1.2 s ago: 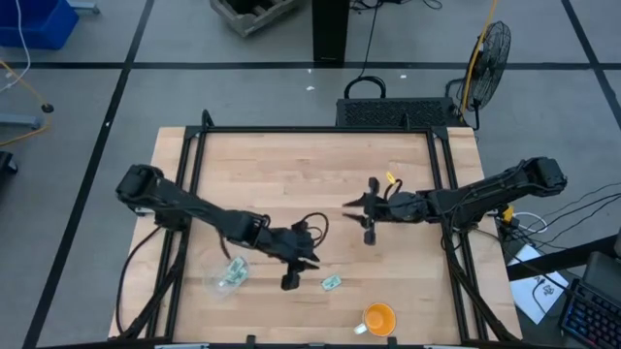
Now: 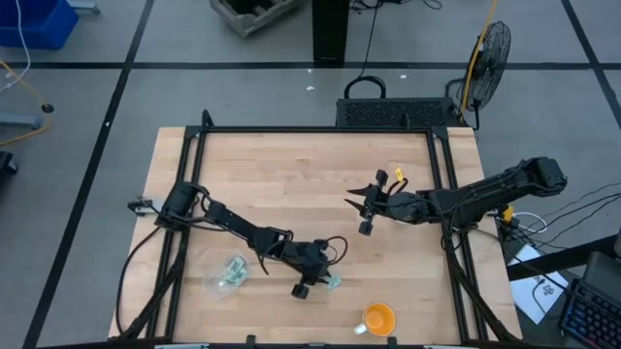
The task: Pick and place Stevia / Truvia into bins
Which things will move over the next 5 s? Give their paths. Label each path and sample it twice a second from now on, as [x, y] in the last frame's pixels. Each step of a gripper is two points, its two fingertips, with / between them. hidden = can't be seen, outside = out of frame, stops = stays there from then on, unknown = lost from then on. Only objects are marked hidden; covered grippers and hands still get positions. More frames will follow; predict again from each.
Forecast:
green sweetener packet: [331, 282] [331, 282] [333, 284] [334, 279] hidden hidden hidden hidden [214, 280] stops
robot's left gripper: [330, 278]/[328, 284] [331, 279]/[328, 286] [335, 280]/[328, 292] [334, 276]/[330, 283] [314, 271]/[313, 274] [252, 260]/[252, 262] [217, 286]/[218, 288] [217, 275]/[220, 282] [240, 253]/[242, 260] [224, 191]/[226, 198] [221, 187]/[223, 194]
robot's right gripper: [345, 198]/[348, 191] [345, 198]/[347, 191] [345, 197]/[347, 191] [345, 198]/[347, 191] [345, 198]/[348, 191] [345, 198]/[348, 191] [347, 199]/[349, 192] [346, 199]/[349, 192] [349, 199]/[351, 192] [384, 195]/[386, 188] [393, 203]/[393, 196]

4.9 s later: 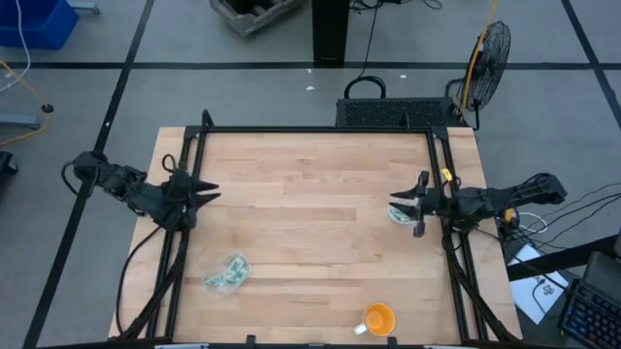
robot's left gripper: [221, 187]/[222, 195] [237, 202]/[238, 210] [243, 195]/[243, 203] [241, 189]/[242, 197] [237, 192]/[237, 200] [242, 195]/[242, 203] stops
robot's right gripper: [390, 201]/[391, 194] [401, 203]/[400, 196] [402, 207]/[402, 199] [396, 212]/[396, 205] [395, 214]/[395, 207] [392, 217]/[391, 210] stops

